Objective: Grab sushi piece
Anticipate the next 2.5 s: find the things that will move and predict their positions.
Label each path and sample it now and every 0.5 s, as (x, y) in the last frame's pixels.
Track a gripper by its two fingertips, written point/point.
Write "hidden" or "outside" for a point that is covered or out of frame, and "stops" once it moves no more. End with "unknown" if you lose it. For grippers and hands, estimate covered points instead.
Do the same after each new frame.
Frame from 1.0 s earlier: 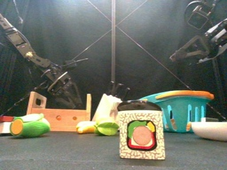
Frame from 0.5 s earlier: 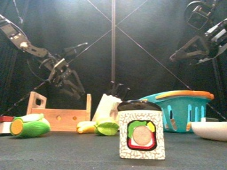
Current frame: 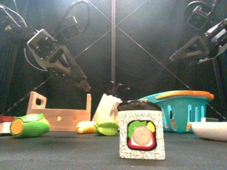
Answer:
left gripper: (89, 90)/(86, 91) (117, 97)/(112, 107) (133, 111)/(123, 114) (146, 127)/(131, 124) (140, 134)/(131, 133) (137, 133)/(131, 131)

